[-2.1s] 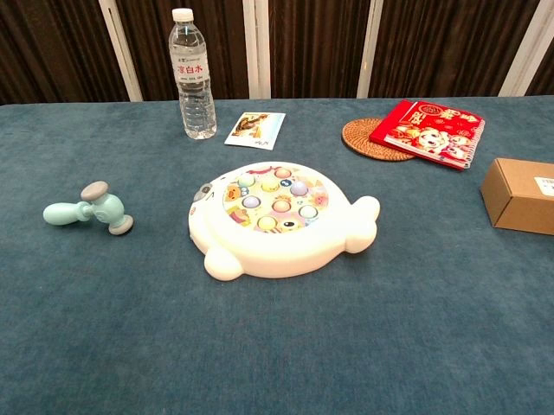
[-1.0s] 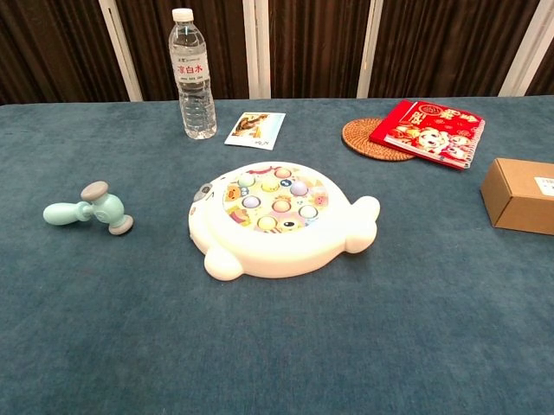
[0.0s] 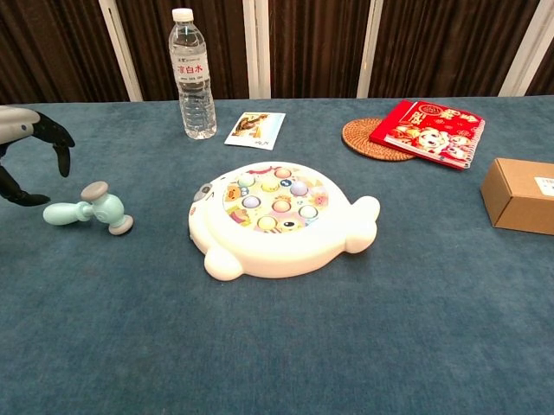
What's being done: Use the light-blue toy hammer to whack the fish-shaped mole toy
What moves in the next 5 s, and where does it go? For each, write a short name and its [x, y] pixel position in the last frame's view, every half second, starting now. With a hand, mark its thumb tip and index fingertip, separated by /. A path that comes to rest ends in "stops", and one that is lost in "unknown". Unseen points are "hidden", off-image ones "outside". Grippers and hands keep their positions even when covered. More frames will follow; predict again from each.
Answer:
light-blue toy hammer: [92, 209] [92, 209] [92, 209] [92, 209] [92, 209] [94, 201] [100, 174] [134, 143] [184, 122] [213, 134] [221, 151]
left robot hand: [48, 200]/[65, 176] [76, 210]/[88, 185] [87, 215]/[96, 190] [93, 216]/[102, 195] [95, 218]/[104, 197] [97, 208]/[101, 192] [108, 182]/[107, 164] [143, 150]/[141, 133] [193, 129]/[192, 113] [223, 141]/[222, 125] [232, 157]/[230, 141]

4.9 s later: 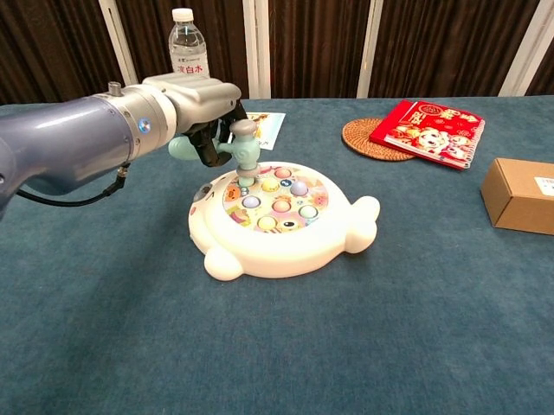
light-blue toy hammer: [221, 150] [223, 154] [241, 150] [245, 154] [245, 153] [230, 137] [162, 147] [86, 175] [87, 196] [91, 205] [92, 208]
left robot hand: [231, 156]/[229, 140] [233, 160]/[232, 144] [251, 157]/[249, 141] [256, 161]/[254, 145] [257, 159]/[254, 144] [241, 144]/[238, 128] [172, 153]/[170, 138] [96, 181]/[94, 165] [96, 203]/[93, 185] [101, 212]/[97, 195] [97, 221]/[95, 197]

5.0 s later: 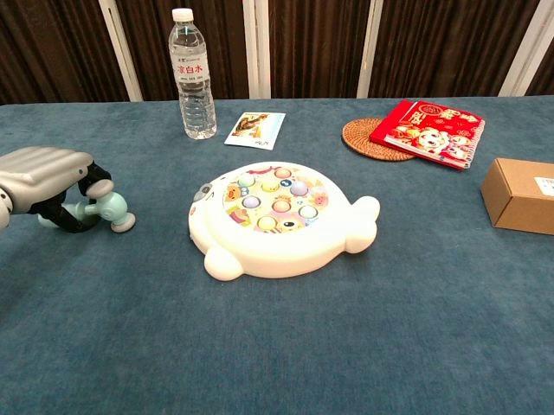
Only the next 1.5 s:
left robot hand: [97, 221]/[95, 197] [92, 234]/[91, 196] [74, 226]/[97, 172] outside

